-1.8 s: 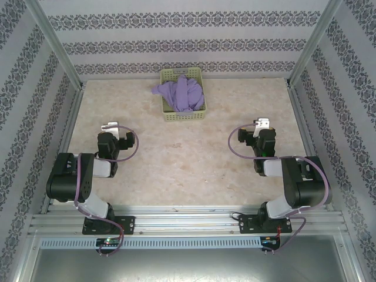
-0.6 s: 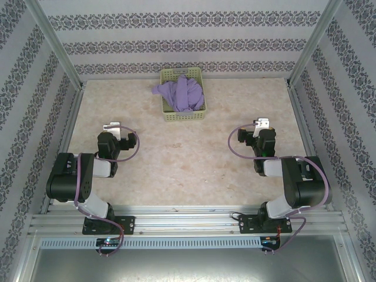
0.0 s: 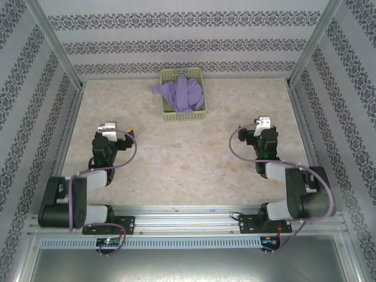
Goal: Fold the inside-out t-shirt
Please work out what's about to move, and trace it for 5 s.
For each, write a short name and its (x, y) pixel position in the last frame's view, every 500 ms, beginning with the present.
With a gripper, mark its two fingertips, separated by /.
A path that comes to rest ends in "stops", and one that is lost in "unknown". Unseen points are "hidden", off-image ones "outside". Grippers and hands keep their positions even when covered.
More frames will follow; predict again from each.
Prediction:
purple t-shirt: (182, 95) (182, 95) (182, 95) (181, 95) (181, 95) (181, 95) (179, 96) (176, 97) (171, 91) (184, 88) (207, 108)
green plastic basket: (183, 95) (183, 95) (183, 95) (183, 95) (182, 95) (182, 95) (181, 95) (178, 96) (173, 100) (168, 103) (152, 102)
robot's left gripper: (108, 129)/(128, 129) (108, 128)/(124, 118) (133, 129)/(147, 120) (152, 116)/(167, 109) (155, 113)/(165, 109) (156, 113)/(164, 109) (157, 114)/(165, 110) (156, 115)/(164, 111) (146, 118)/(155, 113) (141, 117)/(150, 113) (123, 109)/(131, 105)
robot's right gripper: (244, 125)/(264, 125) (263, 116)/(284, 124) (245, 136)/(261, 145) (223, 128)/(242, 133) (204, 112)/(224, 114) (181, 96)/(200, 96) (178, 98)/(196, 98) (180, 102)/(185, 102) (172, 100)/(173, 100) (189, 76)/(190, 76) (232, 122)/(232, 122)

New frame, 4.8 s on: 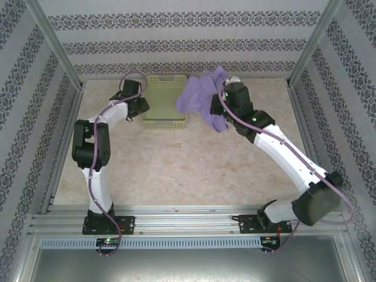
purple t-shirt: (205, 98) (211, 124) (210, 144) (183, 139) (186, 138) (188, 136) (197, 136) (192, 133) (193, 135) (198, 128) (239, 165)
green plastic basket: (165, 102) (133, 102) (107, 102) stops
robot's left gripper: (135, 111)/(144, 107) (99, 110)/(107, 106) (78, 113)/(90, 106) (109, 111)/(126, 104) (157, 139)/(171, 139) (165, 144)/(172, 144) (156, 141)/(156, 141) (129, 118)/(129, 118) (119, 114)/(119, 114) (96, 99)/(96, 99) (125, 90)/(125, 90)
robot's right gripper: (215, 98)/(216, 98) (238, 137)/(239, 137) (217, 147)/(218, 147) (189, 138)/(202, 139) (202, 147)/(216, 149) (196, 137)/(202, 138) (209, 129)/(209, 129) (235, 124)/(235, 124) (254, 123)/(254, 123) (278, 112)/(278, 112) (270, 110)/(270, 110)

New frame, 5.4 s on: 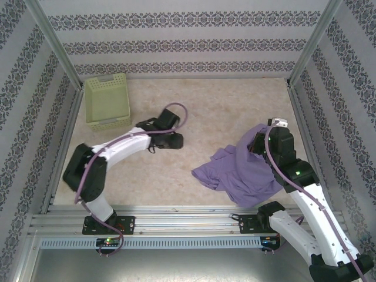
purple t-shirt: (243, 170) (242, 170) (242, 170) (240, 170) (210, 156) (190, 152) (191, 153) (190, 155) (189, 157) (193, 144) (180, 155)
robot's left gripper: (170, 142)/(179, 143) (203, 156)/(214, 159) (210, 159)/(210, 159) (205, 159)/(205, 159) (174, 133)/(174, 133) (139, 133)/(139, 133) (148, 133)/(164, 135) (173, 129)/(190, 136) (182, 135)/(183, 136) (173, 120)/(173, 120) (157, 128)/(157, 128)
robot's right gripper: (259, 135)/(259, 135) (261, 141)/(261, 141) (263, 141)/(263, 141) (261, 141)/(261, 141) (263, 138)/(263, 138) (253, 155)/(253, 155) (248, 154)/(260, 160) (248, 149)/(263, 157) (244, 156)/(248, 158) (247, 140)/(248, 140) (240, 142)/(246, 143)

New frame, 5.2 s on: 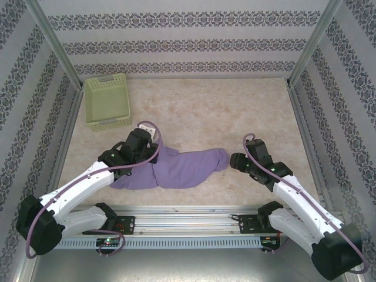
purple t-shirt: (169, 169) (169, 169) (169, 168) (173, 167) (179, 166) (183, 165) stops
robot's left gripper: (156, 146)/(156, 146) (155, 149)/(155, 149) (155, 149)/(155, 149) (153, 126)/(153, 126) (158, 111)/(158, 111) (162, 145)/(164, 146) (149, 155)/(165, 158) (157, 147)/(171, 149) (164, 148)/(165, 148) (159, 139)/(159, 139) (154, 174)/(154, 174)
robot's right gripper: (234, 159)/(244, 162) (220, 149)/(230, 150) (217, 152)/(220, 152) (228, 134)/(228, 134) (254, 121)/(254, 121) (239, 163)/(239, 163) (239, 174)/(239, 174) (243, 177)/(243, 177) (246, 178)/(246, 178) (243, 174)/(243, 174) (233, 164)/(245, 166)

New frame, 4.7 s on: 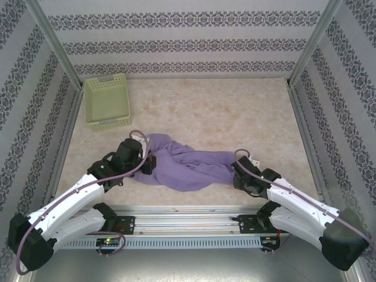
purple t-shirt: (183, 165) (183, 165) (182, 164) (186, 135) (188, 129) (202, 140) (209, 147) (208, 146) (209, 139) (209, 126) (207, 125)
robot's left gripper: (155, 159)/(155, 159) (154, 173)/(154, 173) (155, 169)/(155, 169) (145, 126)/(145, 126) (137, 89)/(137, 89) (165, 119)/(167, 119) (166, 138)/(178, 140) (177, 132)/(186, 134) (180, 131)/(180, 131) (158, 95)/(158, 95) (144, 85)/(144, 85)
robot's right gripper: (239, 181)/(243, 182) (230, 162)/(243, 163) (234, 157)/(234, 157) (256, 124)/(256, 124) (293, 102)/(293, 102) (270, 113)/(270, 113) (260, 128)/(260, 128) (258, 138)/(258, 138) (258, 138)/(258, 138) (293, 115)/(293, 115) (301, 101)/(301, 101)

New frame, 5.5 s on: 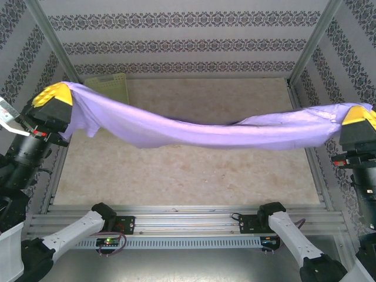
purple t-shirt: (206, 125) (200, 154) (198, 146) (199, 138) (199, 133) stops
robot's left gripper: (70, 83)/(70, 83) (135, 61)/(135, 61) (145, 93)/(145, 93) (145, 80)/(146, 80) (146, 85)/(162, 85) (156, 151)/(172, 155) (151, 161)/(166, 163) (151, 163)/(166, 165) (162, 164)/(176, 169) (182, 170)/(198, 183) (190, 166)/(196, 171)
robot's right gripper: (355, 104)/(355, 104) (289, 71)/(289, 71) (250, 94)/(250, 94) (248, 77)/(251, 78) (240, 89)/(257, 96) (217, 158)/(233, 161) (209, 180)/(217, 181) (208, 180)/(211, 180) (210, 176)/(210, 176) (209, 169)/(209, 169) (211, 166)/(211, 166)

